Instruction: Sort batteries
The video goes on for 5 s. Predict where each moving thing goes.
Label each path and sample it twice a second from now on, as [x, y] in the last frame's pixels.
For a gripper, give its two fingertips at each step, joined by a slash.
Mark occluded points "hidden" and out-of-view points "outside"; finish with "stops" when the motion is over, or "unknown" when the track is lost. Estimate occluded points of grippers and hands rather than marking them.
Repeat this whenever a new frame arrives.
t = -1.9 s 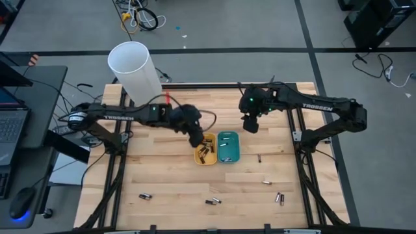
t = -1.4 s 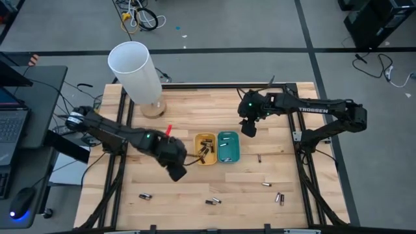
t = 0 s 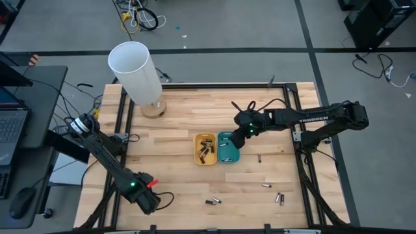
robot's left gripper: [134, 196]/[146, 203] [136, 196]/[151, 202] [137, 196]/[152, 202] [139, 199]/[150, 203] [137, 202]/[146, 208] [150, 187]/[158, 194] [184, 157]/[190, 164] [198, 144]/[205, 151] [198, 141]/[206, 150] stops
robot's right gripper: [229, 139]/[232, 135] [228, 141]/[232, 137] [228, 141]/[232, 137] [228, 141]/[232, 137] [229, 141]/[232, 136] [230, 142]/[234, 137] [255, 147]/[259, 141] [258, 148]/[263, 144] [259, 155]/[265, 151] [260, 159]/[266, 157] [257, 157]/[262, 155]

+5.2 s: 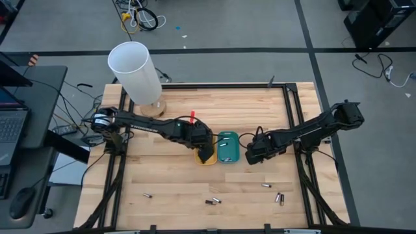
robot's left gripper: [199, 140]/[206, 148] [201, 132]/[203, 137] [203, 132]/[205, 137] [214, 132]/[216, 136] [214, 133]/[217, 140] [215, 133]/[217, 140] [215, 133]/[218, 140] [214, 138]/[216, 145] [206, 153]/[209, 160] [213, 148]/[215, 155] [209, 130]/[211, 139]
robot's right gripper: [258, 159]/[263, 157] [257, 157]/[258, 157] [244, 152]/[244, 152] [232, 142]/[234, 141] [237, 153]/[240, 151] [247, 172]/[250, 171] [272, 192]/[276, 191] [283, 204]/[289, 201] [282, 206]/[288, 203] [285, 202]/[286, 202] [270, 190]/[272, 189]

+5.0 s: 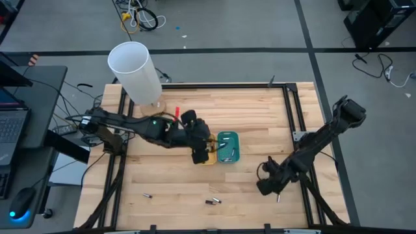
silver battery: [278, 198] [281, 198] [285, 198] [288, 199] stops
robot's left gripper: [209, 130]/[211, 139] [204, 125]/[207, 134] [193, 124]/[197, 132] [181, 150]/[183, 158] [161, 175]/[161, 183] [163, 184]/[162, 192] [150, 189]/[148, 200] [149, 190]/[146, 198] [152, 192]/[152, 194] [169, 187]/[169, 189] [189, 167]/[190, 169]
robot's right gripper: [270, 190]/[272, 189] [241, 164]/[243, 163] [208, 152]/[209, 152] [206, 145]/[210, 141] [211, 135]/[213, 131] [212, 131]/[215, 127] [212, 132]/[216, 128] [216, 133]/[219, 129] [219, 136]/[221, 132] [245, 130]/[247, 127] [261, 143]/[262, 141]

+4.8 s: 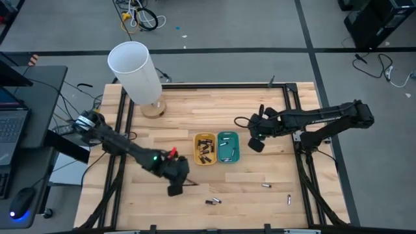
silver battery: [233, 152] [233, 152] hidden hidden hidden hidden hidden [224, 140] stops
robot's left gripper: [181, 176]/[181, 178] [205, 150]/[205, 152] [224, 143]/[225, 145] [228, 140]/[229, 144] [229, 137]/[230, 141] [222, 130]/[224, 134] [217, 129]/[217, 130] [209, 145]/[210, 146] [202, 164]/[202, 165] [206, 170]/[206, 170] [184, 165]/[184, 165]
robot's right gripper: [253, 132]/[255, 129] [268, 157]/[269, 154] [271, 169]/[272, 166] [273, 170]/[274, 166] [274, 178]/[275, 174] [275, 182]/[277, 177] [279, 189]/[283, 183] [279, 189]/[286, 186] [284, 200]/[292, 196] [288, 202]/[294, 199] [283, 203]/[286, 201]

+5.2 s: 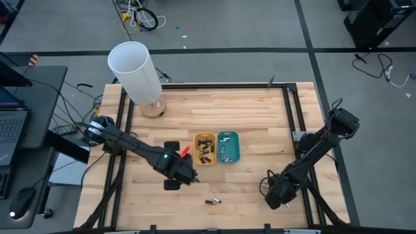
silver battery: [286, 203] hidden hidden hidden hidden [224, 146] stops
robot's left gripper: [176, 164]/[176, 165] [182, 167]/[182, 167] [203, 159]/[203, 159] [208, 141]/[208, 141] [205, 145]/[206, 146] [197, 145]/[197, 146] [199, 155]/[199, 155] [204, 161]/[204, 161] [207, 162]/[207, 162] [212, 168]/[212, 168] [211, 183]/[211, 184]
robot's right gripper: [285, 202]/[286, 201] [273, 193]/[273, 193] [247, 161]/[247, 161] [235, 146]/[236, 144] [242, 148]/[242, 140] [267, 169]/[266, 161] [268, 187]/[268, 179] [268, 189]/[268, 183] [267, 180]/[267, 180] [247, 161]/[247, 160] [230, 147]/[231, 145]

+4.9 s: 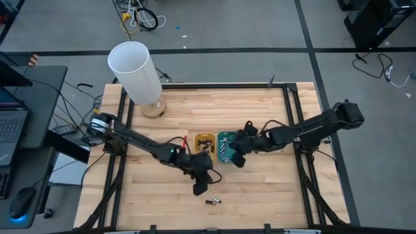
black battery: [211, 202] [211, 202] [211, 202] [211, 202] [211, 202] [212, 197] [217, 186] [221, 174] [223, 166] stops
silver battery: [217, 200] [217, 200] [217, 200] [217, 200] [217, 200] [219, 196] [223, 184] [228, 173] [231, 165] stops
robot's left gripper: [212, 181]/[212, 181] [213, 183]/[213, 185] [219, 197]/[217, 201] [217, 192]/[215, 196] [216, 196]/[214, 200] [218, 196]/[215, 203] [218, 194]/[216, 199] [231, 185]/[230, 190] [226, 185]/[226, 188] [227, 181]/[227, 185] [219, 185]/[220, 188]
robot's right gripper: [230, 147]/[231, 146] [225, 153]/[228, 146] [238, 171]/[240, 163] [244, 172]/[247, 164] [243, 170]/[246, 162] [242, 171]/[246, 163] [243, 171]/[246, 163] [248, 170]/[251, 163] [246, 174]/[249, 168] [245, 175]/[248, 170] [247, 172]/[250, 167]

